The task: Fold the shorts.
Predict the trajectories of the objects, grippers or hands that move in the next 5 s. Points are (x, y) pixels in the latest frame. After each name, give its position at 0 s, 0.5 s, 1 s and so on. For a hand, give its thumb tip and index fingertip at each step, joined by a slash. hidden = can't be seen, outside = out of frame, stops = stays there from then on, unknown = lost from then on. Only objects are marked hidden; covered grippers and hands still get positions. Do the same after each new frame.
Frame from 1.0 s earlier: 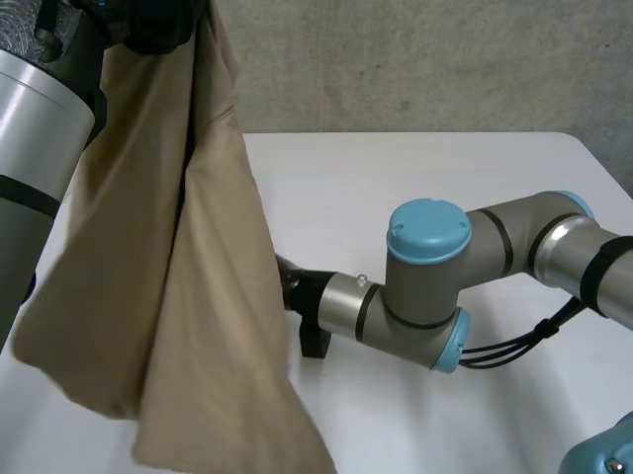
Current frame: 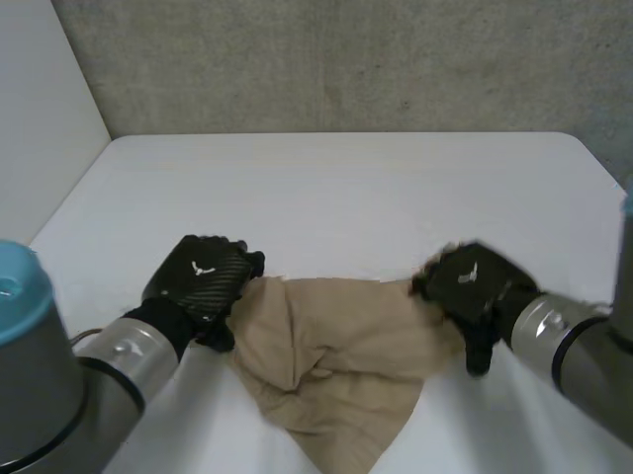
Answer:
khaki shorts: (341, 351) (344, 354) (345, 354) (343, 327) (330, 192) (329, 150) (348, 247) (348, 247) (344, 227) (305, 194) (346, 302)
left robot hand: (235, 336)/(259, 276) (206, 266)/(232, 189) (235, 310)/(256, 258) (237, 316)/(254, 282) (220, 220)/(230, 194) (216, 194)/(226, 161) (232, 273)/(249, 209) (258, 318)/(278, 278) (247, 237)/(250, 218) outside (240, 176)/(245, 158)
right robot hand: (477, 370)/(414, 291) (477, 276)/(434, 189) (455, 302)/(419, 238) (454, 293)/(434, 251) (461, 184)/(445, 151) (461, 172)/(446, 143) (451, 305)/(431, 274) (453, 305)/(434, 276) (467, 276)/(448, 246) outside (450, 192)/(439, 158)

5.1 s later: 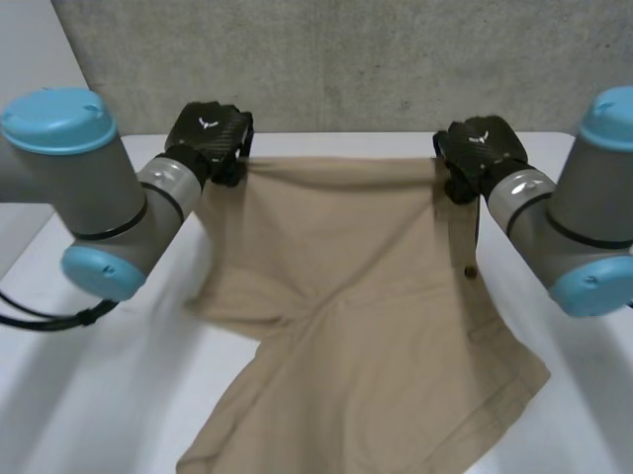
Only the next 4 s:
khaki shorts: (358, 331) (349, 260) (351, 275) (349, 275) (346, 275) (344, 276) (345, 273) (349, 269) (365, 318)
left robot hand: (240, 176)/(245, 158) (246, 139)/(256, 81) (272, 272)/(288, 183) (291, 395)/(312, 303) (300, 432)/(321, 348) (307, 435)/(325, 367) (305, 420)/(321, 361) (280, 368)/(291, 332) (207, 388)/(220, 361)
right robot hand: (450, 192)/(439, 158) (461, 167)/(444, 92) (491, 229)/(457, 161) (495, 256)/(463, 221) (480, 263)/(458, 241) (475, 270)/(452, 247) (476, 270)/(453, 246) (488, 291)/(462, 265) (536, 386)/(496, 349)

